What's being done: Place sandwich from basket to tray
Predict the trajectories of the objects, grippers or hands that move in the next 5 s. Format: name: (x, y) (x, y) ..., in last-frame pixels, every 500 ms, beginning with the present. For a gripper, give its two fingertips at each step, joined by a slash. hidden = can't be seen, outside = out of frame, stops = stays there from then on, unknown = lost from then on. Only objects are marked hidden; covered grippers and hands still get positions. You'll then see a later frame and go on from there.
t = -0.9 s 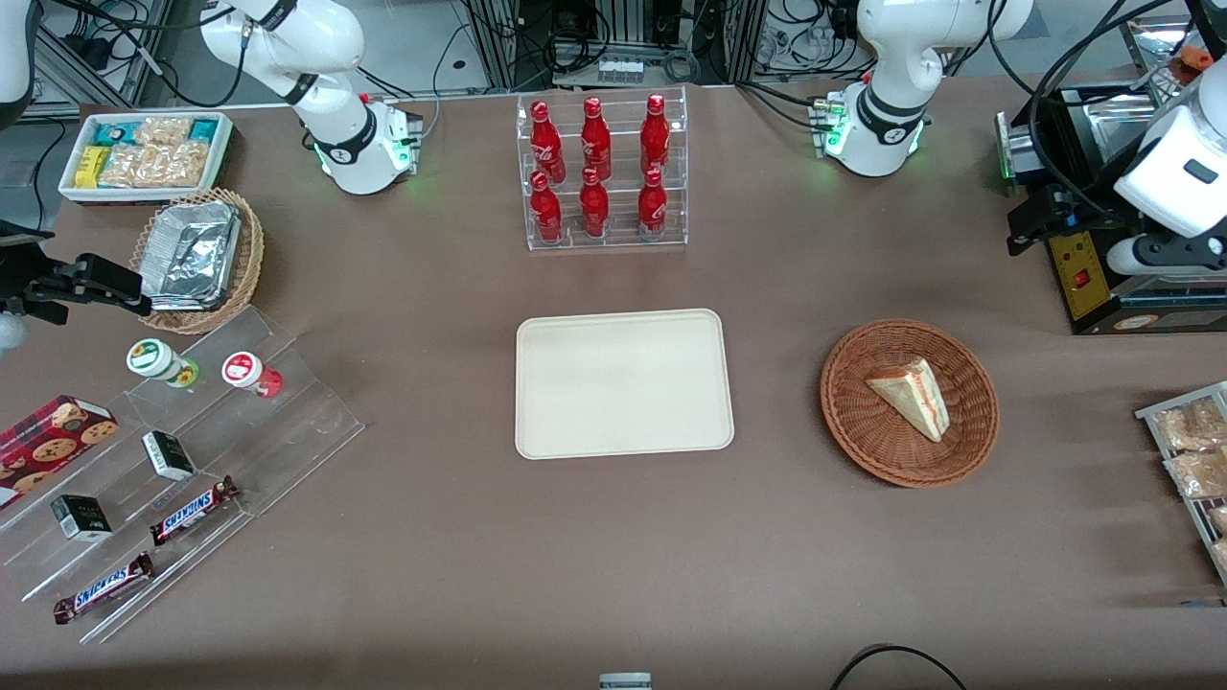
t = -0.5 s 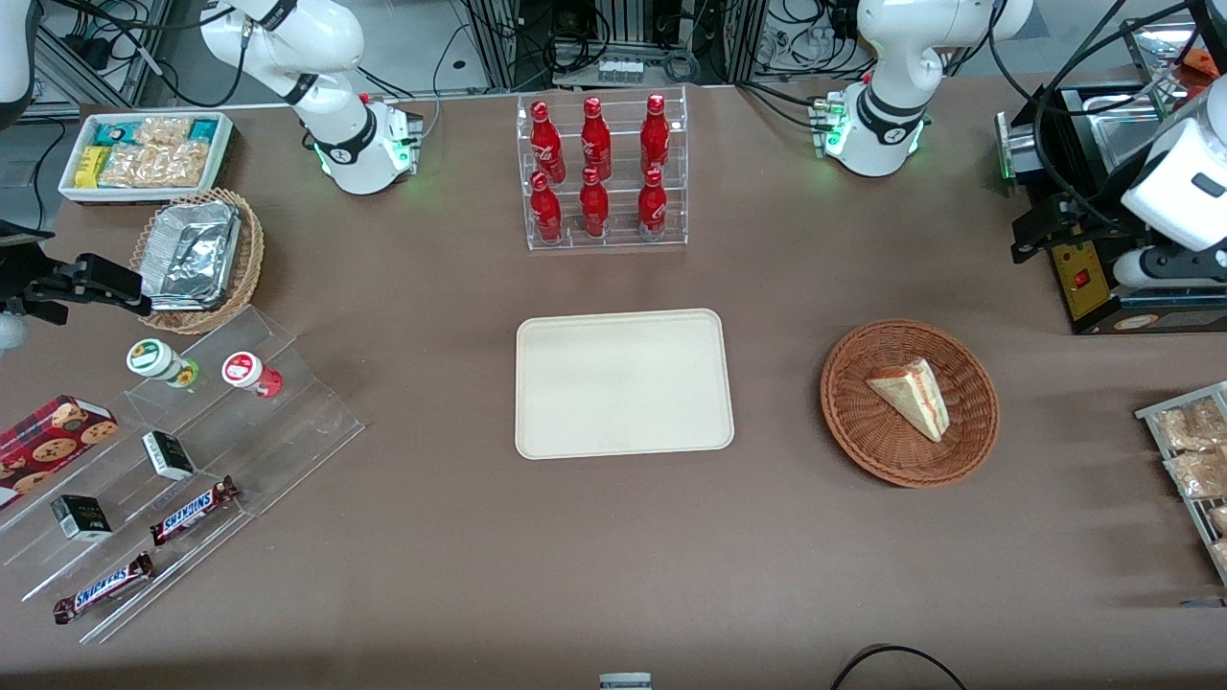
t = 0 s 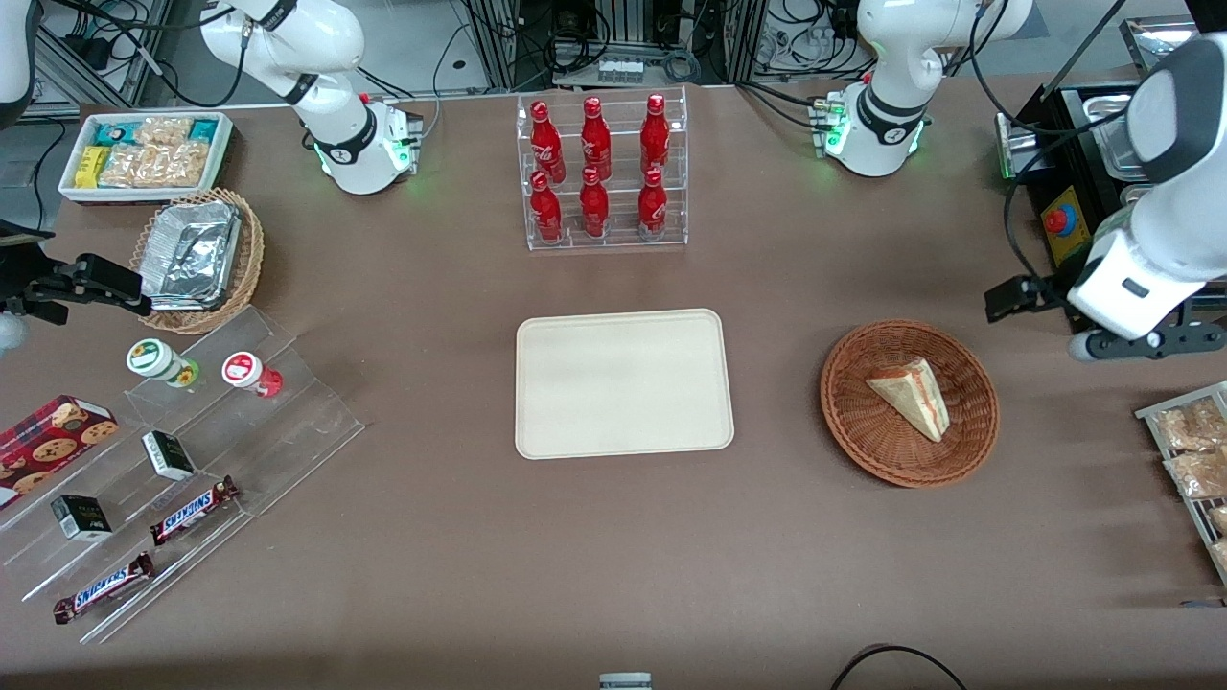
triangular sandwich: (913, 397) (913, 397) (913, 397) (913, 397) (913, 397) (913, 398) (928, 395) (922, 381) (853, 376) (757, 379) (663, 383)
gripper: (992, 314)/(1064, 308) (961, 365)/(1014, 339) (930, 379)/(970, 347) (905, 390)/(943, 358) (897, 393)/(934, 361) (894, 392)/(927, 366) (913, 384)/(925, 374) (934, 351)/(943, 346) (840, 325)/(850, 322) (732, 326)/(742, 324) (653, 340)/(662, 338)

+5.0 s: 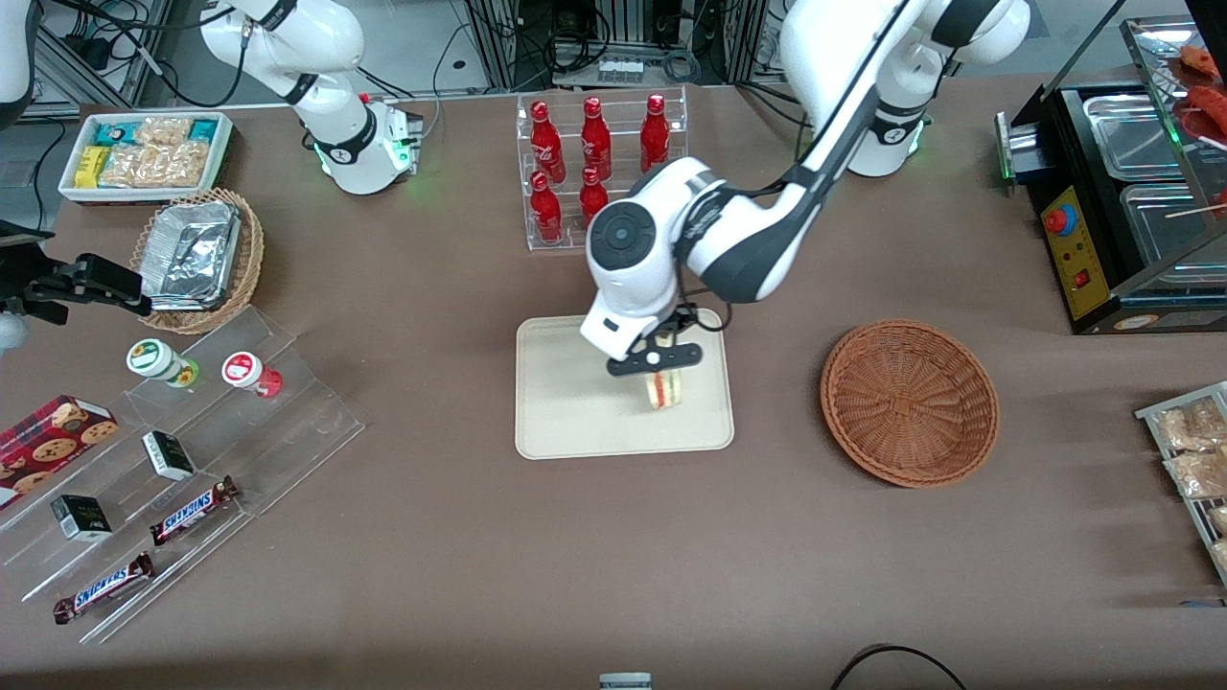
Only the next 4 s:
triangular sandwich: (663, 383) (641, 383) (623, 383) (623, 380) stops
gripper: (654, 340)/(663, 338) (624, 348)/(633, 346) (617, 349)/(625, 348) (607, 351)/(634, 348) (603, 347)/(658, 337) (710, 331)/(773, 307) (844, 300)/(918, 281) (936, 268)/(1016, 258) (1001, 248)/(1084, 245)

